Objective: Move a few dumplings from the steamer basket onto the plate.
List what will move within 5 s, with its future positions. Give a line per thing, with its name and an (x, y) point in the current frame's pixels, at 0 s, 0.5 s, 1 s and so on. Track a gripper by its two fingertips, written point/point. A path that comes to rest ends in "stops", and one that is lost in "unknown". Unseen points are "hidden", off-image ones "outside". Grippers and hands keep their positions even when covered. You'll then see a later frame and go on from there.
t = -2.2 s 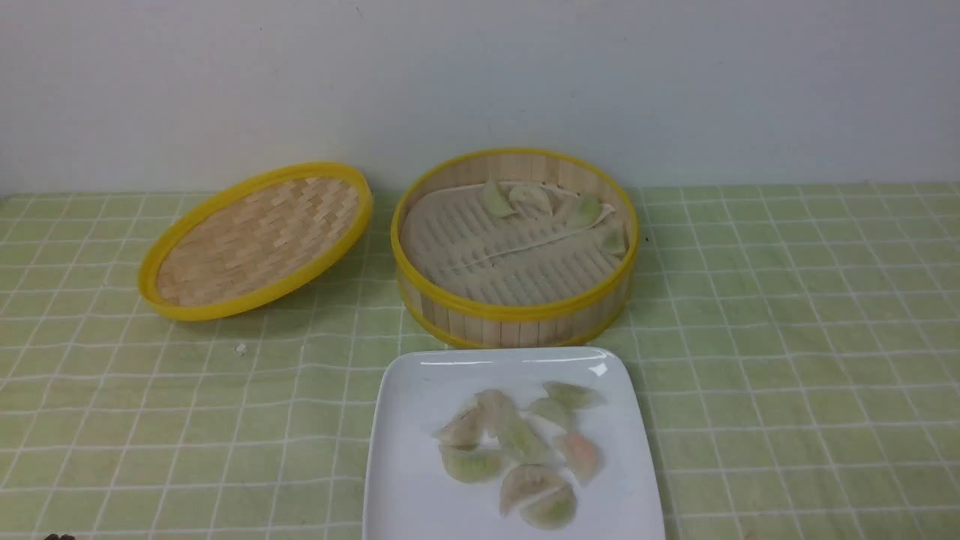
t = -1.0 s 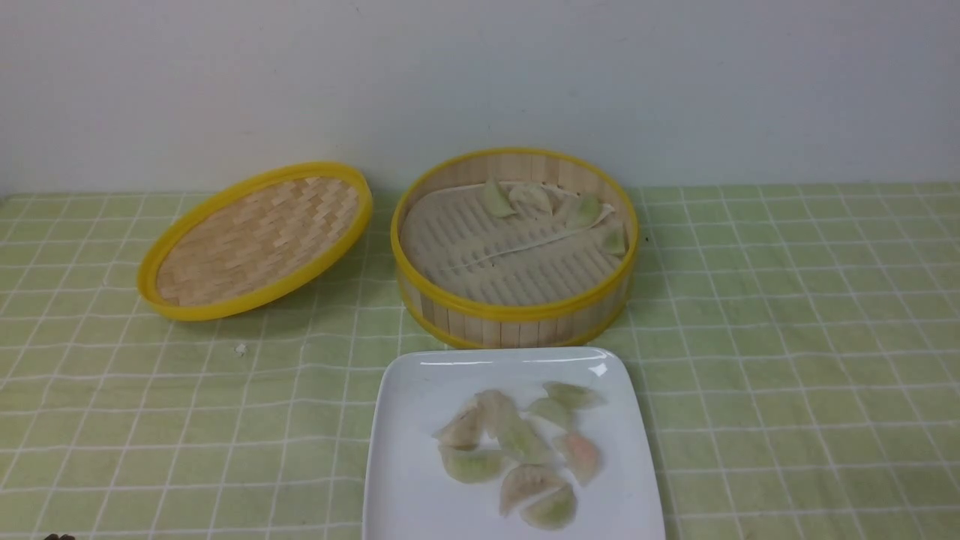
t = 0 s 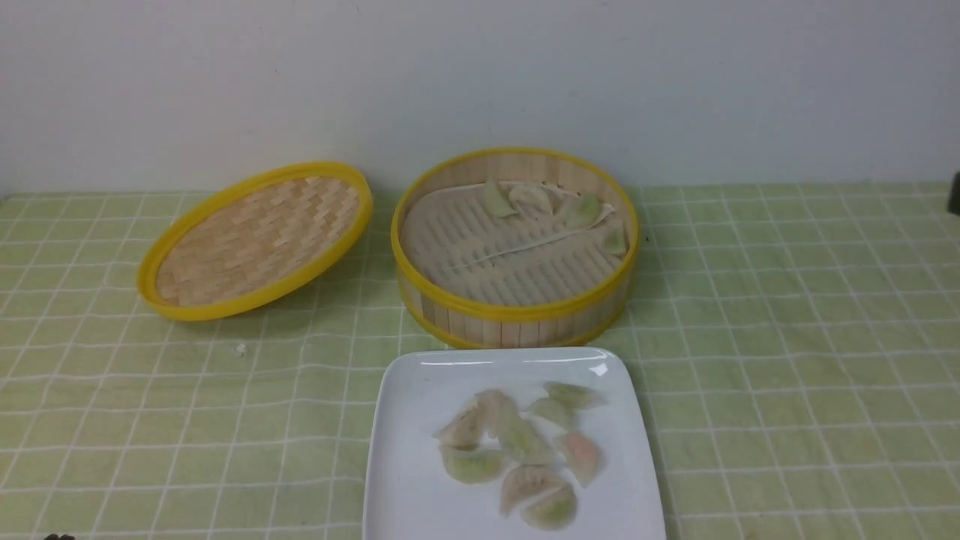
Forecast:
green dumpling: (585, 212) (585, 212) (585, 212) (585, 212) (586, 213) (589, 199) (568, 252) (530, 358) (492, 463) (463, 505) (473, 503)
pale pink dumpling: (562, 204) (562, 204) (562, 204) hidden hidden (543, 214) hidden hidden hidden hidden (546, 218)
green dumpling: (497, 199) (497, 199) (497, 199) (497, 199) (497, 199) (475, 211) (461, 219) stops
white dumpling: (531, 198) (531, 198) (531, 198) (531, 198) (530, 198) (517, 204) (509, 208) stops
robot's right gripper: outside (733, 152)/(733, 152) (597, 151)/(607, 149) (562, 213)/(600, 199) (563, 212)/(599, 195) (578, 202)/(591, 196) (559, 159)/(574, 154) (543, 272)/(559, 267) (475, 464)/(489, 452) (450, 409)/(494, 370) (545, 185)/(592, 166)

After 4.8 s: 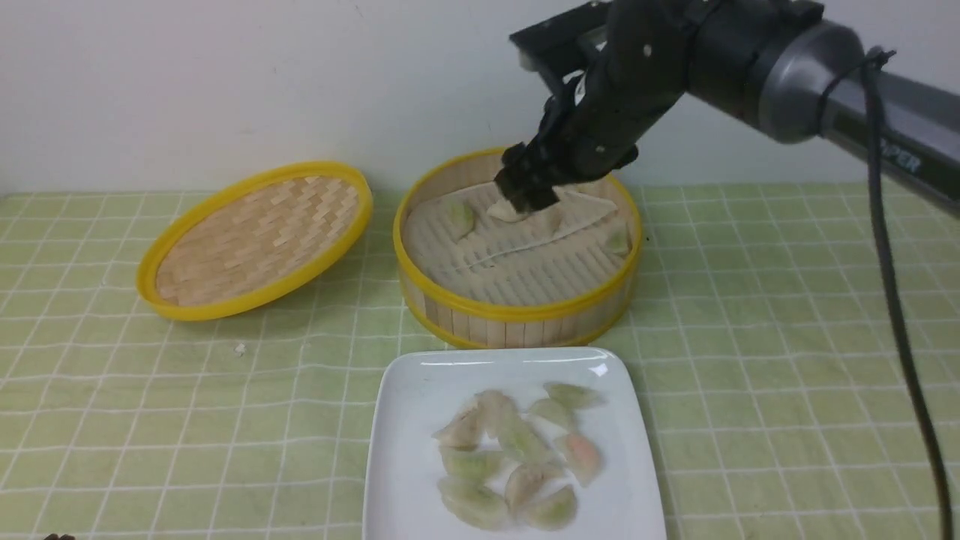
pale pink dumpling: (546, 218) (546, 218) (544, 211) (545, 185) (546, 159) hidden (597, 504) (596, 509) stops
robot's right gripper: (518, 204)/(567, 179) (537, 192)/(578, 169) (530, 222)/(567, 200) (541, 214)/(554, 207) (535, 134)/(548, 129) (562, 159)/(578, 156) (591, 467)/(608, 458) (577, 416)/(612, 398) outside outside outside

